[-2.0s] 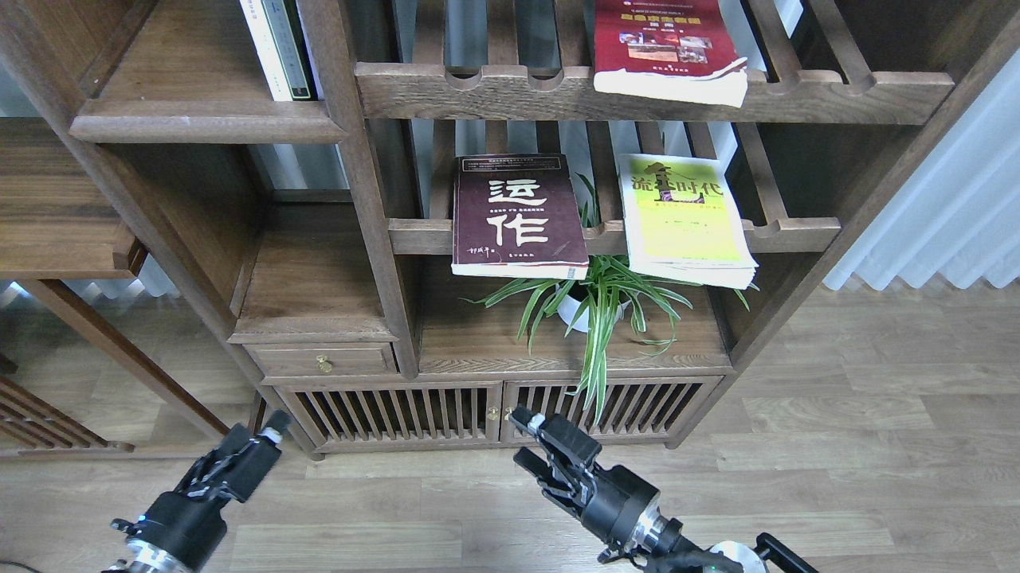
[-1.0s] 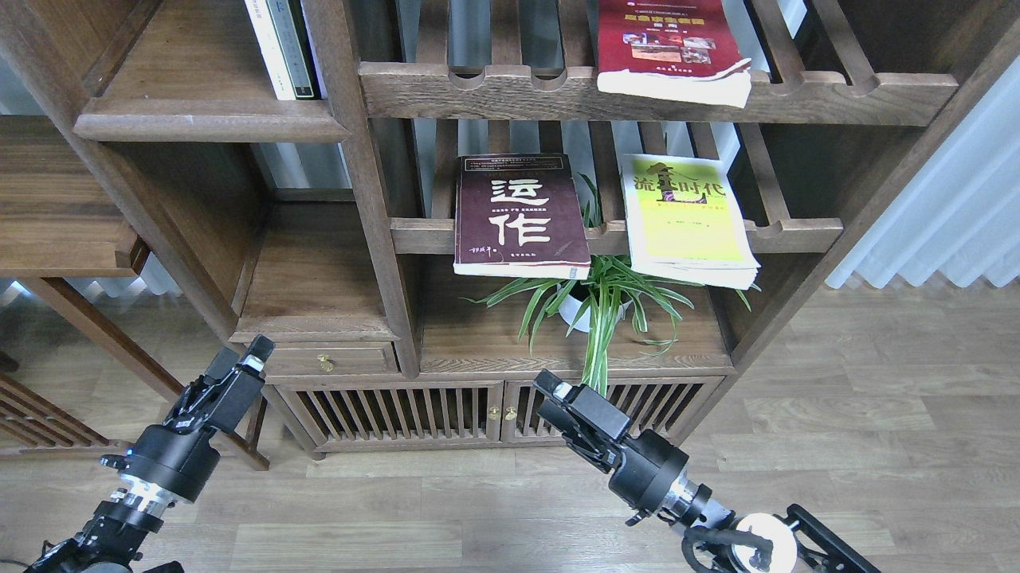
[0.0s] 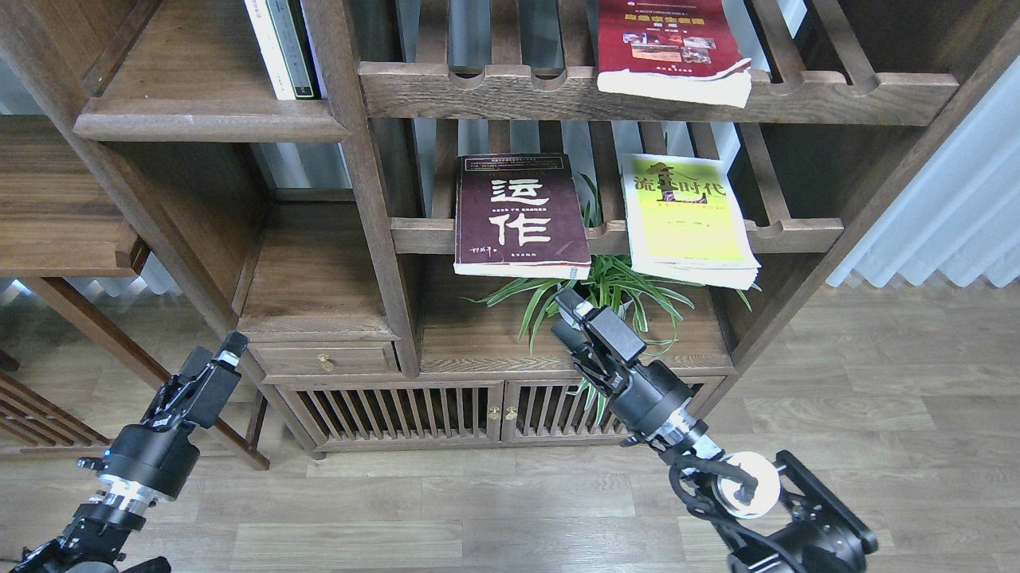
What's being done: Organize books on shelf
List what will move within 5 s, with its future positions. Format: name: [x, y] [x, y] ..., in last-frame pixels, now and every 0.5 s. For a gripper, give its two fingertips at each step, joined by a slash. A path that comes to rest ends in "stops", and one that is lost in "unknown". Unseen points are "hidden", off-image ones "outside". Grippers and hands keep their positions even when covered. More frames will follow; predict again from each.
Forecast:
yellow-green book: [688, 220] [688, 220] [688, 220] [688, 220] [688, 220] [688, 220] [688, 220] [688, 223] [687, 298] [627, 378] [559, 421]
robot's left gripper: [200, 316]/[265, 357] [184, 314]/[251, 353] [184, 314]/[251, 353] [185, 317]/[252, 356] [185, 318]/[252, 357] [180, 316]/[247, 354] [179, 316]/[247, 355] [175, 322]/[242, 360] [176, 336]/[242, 373] [212, 376]/[273, 412] [235, 411]/[300, 437]
robot's right gripper: [581, 298]/[531, 346] [623, 280]/[566, 311] [698, 252]/[637, 262] [698, 265]/[640, 273] [700, 249]/[656, 252] [709, 250]/[679, 250] [696, 241]/[694, 241] [694, 250]/[692, 250] [709, 340]/[706, 340] [672, 399]/[668, 399] [575, 442]/[573, 442]

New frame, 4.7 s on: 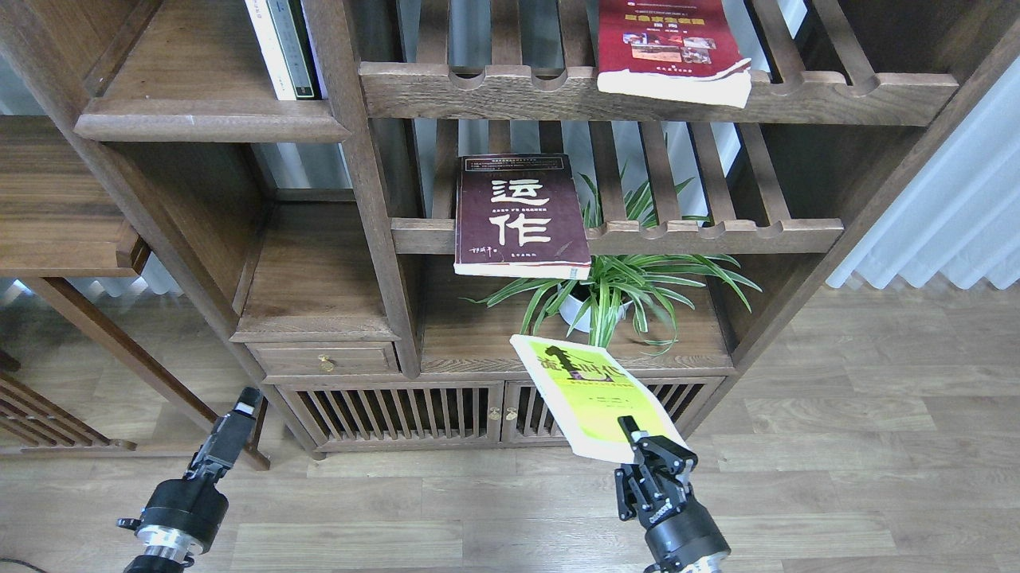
yellow-green book: [596, 398] [532, 438] [487, 472] [471, 499] [459, 514] [410, 504] [326, 495] [220, 488] [132, 433] [86, 281] [89, 152]
robot's left gripper: [223, 385]/[283, 420] [263, 426]/[326, 455] [330, 436]/[390, 469] [380, 466]/[438, 498] [424, 489]/[431, 493] [425, 497]/[427, 499] [295, 468]/[297, 469] [206, 453]/[209, 455] [122, 436]/[125, 438] [40, 288]/[44, 290] [5, 88]/[10, 91]
robot's right gripper: [632, 416]/[625, 417] [536, 464]/[534, 465] [512, 491]/[510, 492] [484, 530]/[481, 532] [473, 548]/[469, 550] [502, 543]/outside [510, 521]/[463, 567] [530, 509]/[485, 552] [536, 504]/[491, 547] [538, 503]/[493, 545] [552, 469]/[507, 507]

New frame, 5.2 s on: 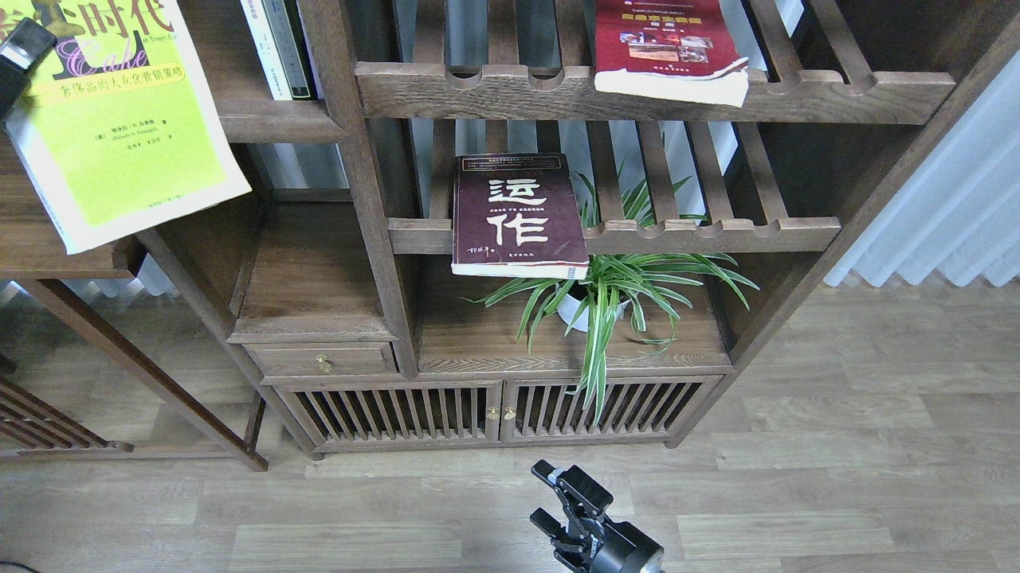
yellow-green book: [115, 102] [76, 43] [70, 16] hidden hidden hidden hidden [198, 3] [208, 5] [213, 7] [216, 12]
robot's left gripper: [53, 14]/[57, 18] outside outside outside outside outside outside outside outside outside outside
robot's right gripper: [555, 471]/[509, 508] [564, 467]/[518, 501] [566, 467]/[520, 501] [566, 467]/[520, 501] [566, 466]/[520, 500] [567, 466]/[520, 499] [566, 465]/[520, 499] [566, 466]/[520, 499] [569, 459]/[522, 491] [572, 455]/[525, 486] [571, 451]/[524, 482]

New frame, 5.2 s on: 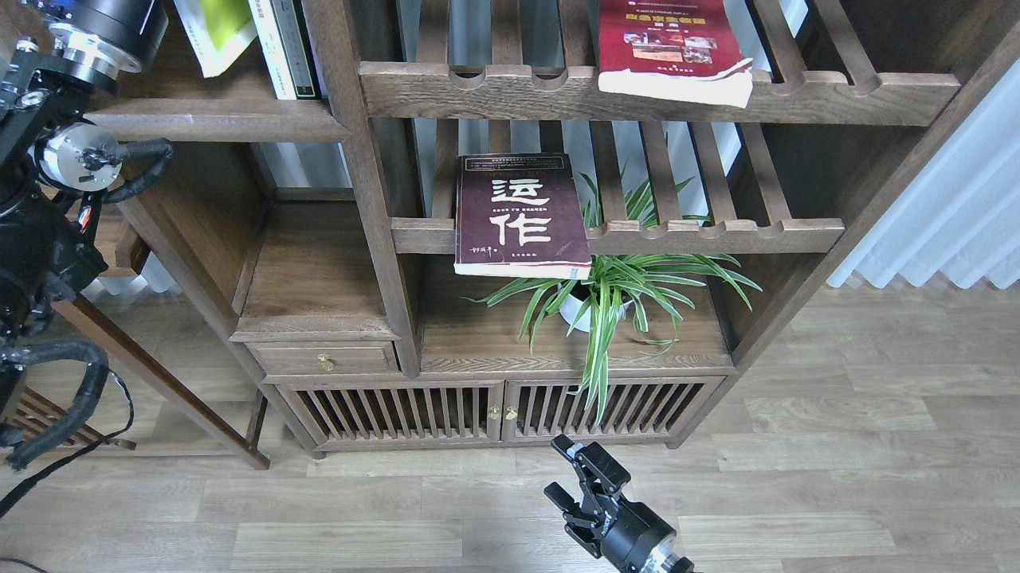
robot's left gripper: outside outside outside outside outside outside/[102, 20] [28, 166]/[143, 200] outside/[110, 239] outside/[106, 235] outside/[89, 216] outside/[83, 214]
robot's right gripper: [573, 447]/[525, 478] [573, 446]/[526, 476] [571, 445]/[524, 476] [571, 447]/[523, 477] [539, 425]/[489, 460] [538, 435]/[487, 470] [537, 421]/[487, 457] [643, 317]/[594, 361] [692, 261]/[638, 308] [655, 140]/[589, 193] [580, 131]/[509, 168]

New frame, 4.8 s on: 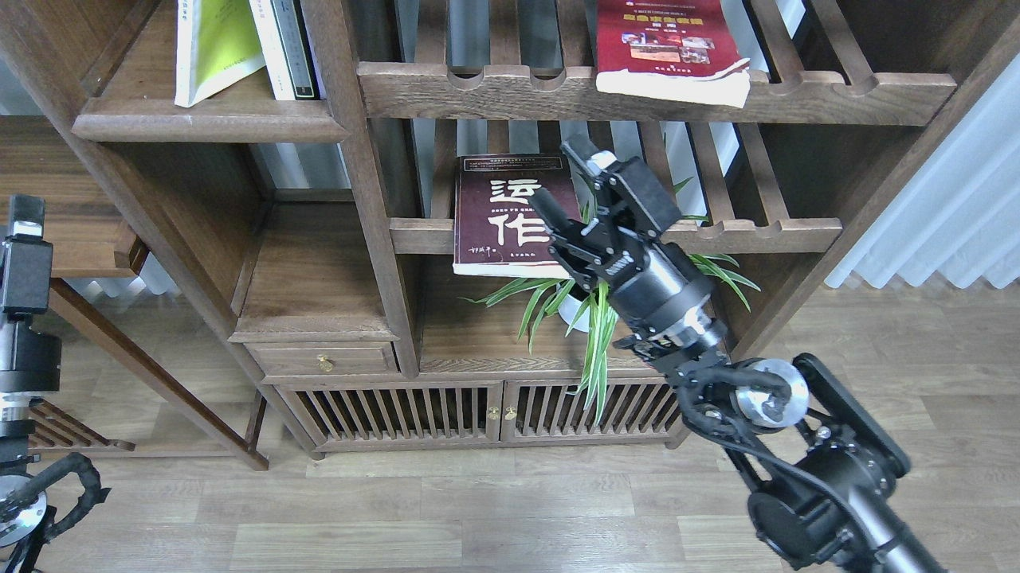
red book: [669, 41] [669, 41] [669, 40] [671, 35] [674, 24] [728, 13] [790, 30] [871, 122] [848, 254] [748, 336] [613, 402]
robot's left gripper: outside/[83, 213] outside/[83, 210] outside/[85, 204] outside/[89, 205] outside/[91, 207] outside/[95, 213] outside/[100, 233] [7, 227]/[113, 248] [91, 254]/[183, 275] [174, 320]/[254, 338] [284, 365]/[353, 387]
robot's right gripper: [577, 143]/[508, 188] [639, 89]/[563, 108] [687, 85]/[614, 97] [673, 75]/[618, 82] [690, 54]/[671, 55] [699, 23]/[691, 23] [793, 49]/[787, 48] [874, 175]/[869, 173] [858, 287]/[853, 285] [765, 373]/[758, 372] [644, 421]/[638, 423]

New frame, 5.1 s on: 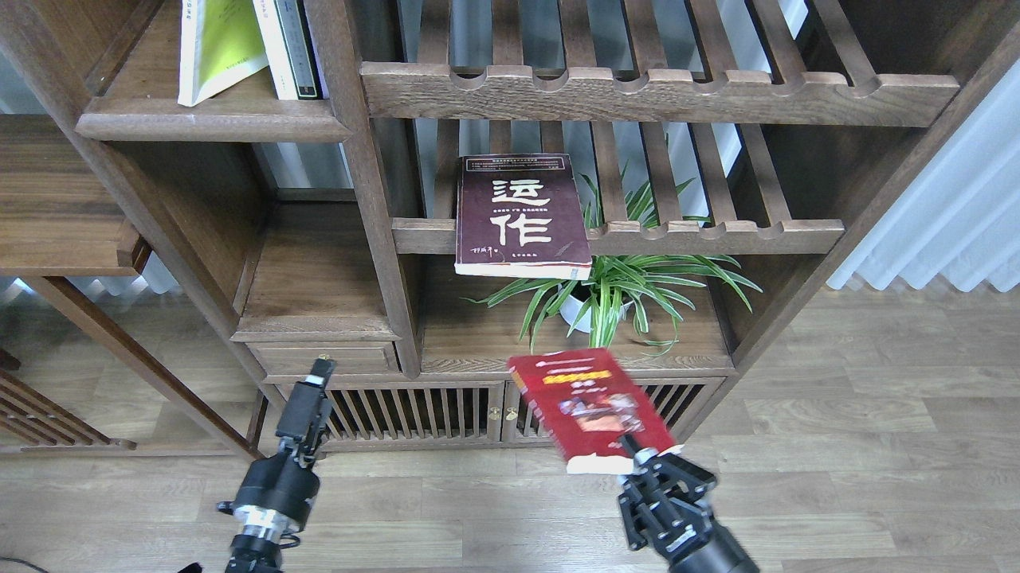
red book: [590, 411] [529, 450] [504, 457] [484, 474] [492, 476] [517, 469] [519, 459] [497, 425] [471, 429] [457, 464] [437, 460]
robot's left gripper: [297, 368]/[365, 390] [376, 390]/[441, 417] [408, 427]/[472, 455] [424, 431]/[488, 459] [429, 432]/[492, 461] [410, 419]/[474, 449] [427, 425]/[490, 458] [412, 426]/[474, 461] [399, 424]/[461, 461] [439, 436]/[444, 439] [422, 438]/[425, 439]
robot's right gripper: [625, 430]/[619, 432] [558, 473]/[552, 476] [526, 482]/[520, 486] [493, 506]/[486, 512] [488, 517]/[481, 523] [532, 493]/[525, 500] [528, 494]/[521, 501] [513, 460]/[505, 471] [482, 459]/[476, 471] [467, 503]/[460, 517] [484, 487]/[455, 563]

